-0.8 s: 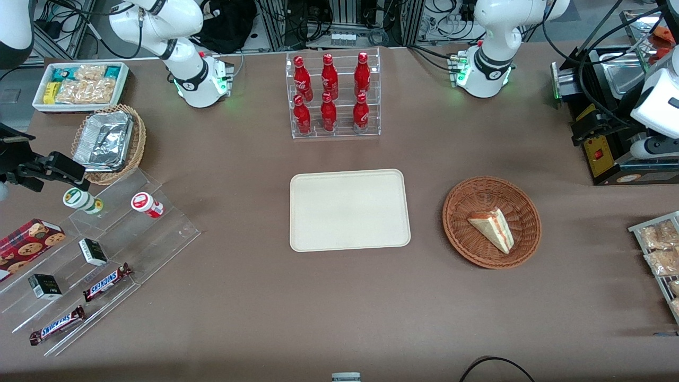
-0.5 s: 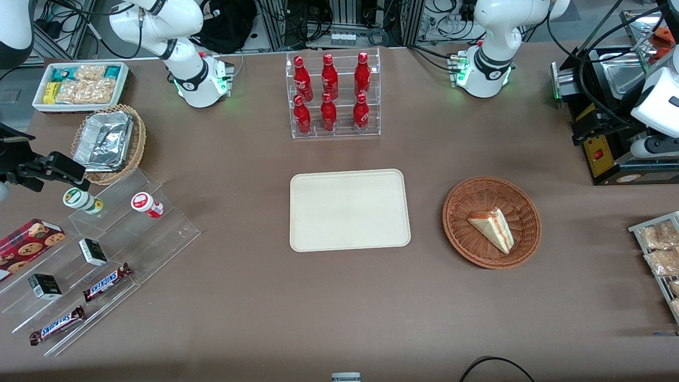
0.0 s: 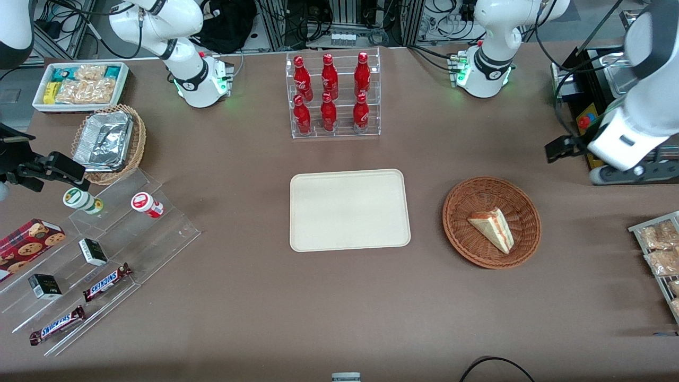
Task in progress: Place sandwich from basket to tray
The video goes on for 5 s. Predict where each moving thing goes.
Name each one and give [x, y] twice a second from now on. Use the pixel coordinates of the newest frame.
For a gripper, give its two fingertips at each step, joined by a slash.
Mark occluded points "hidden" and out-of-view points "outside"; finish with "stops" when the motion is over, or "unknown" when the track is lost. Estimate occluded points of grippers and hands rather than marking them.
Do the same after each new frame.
triangular sandwich: [492, 229] [492, 229] [492, 229] [492, 229] [492, 230] [495, 234] [494, 218] [438, 212] [387, 212] [362, 212] [356, 209]
gripper: [550, 159]/[591, 155] [515, 191]/[550, 187] [496, 210]/[525, 201] [482, 224]/[504, 209] [483, 224]/[497, 214] [491, 225]/[495, 222] [501, 206]/[505, 204] [429, 188]/[433, 187] [370, 198]/[374, 197] [357, 198]/[361, 198] [348, 194]/[352, 193]

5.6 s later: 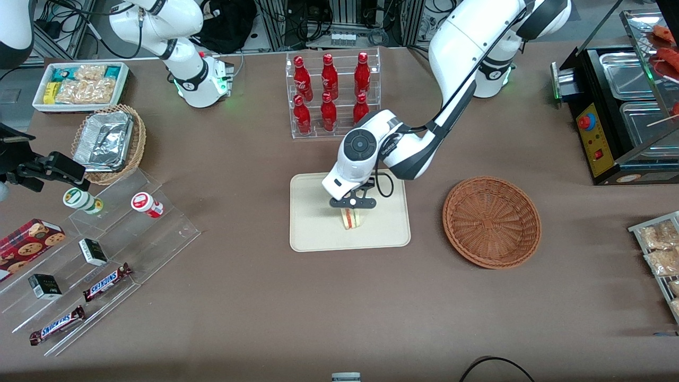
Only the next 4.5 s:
gripper: [344, 190]/[354, 190] [337, 186]/[367, 186] [385, 192]/[418, 183] [474, 172]/[511, 158] [544, 147]/[585, 139] [563, 146]/[605, 138] [551, 139]/[595, 133] [562, 129]/[607, 124] [567, 138]/[613, 133] [571, 150]/[616, 145]

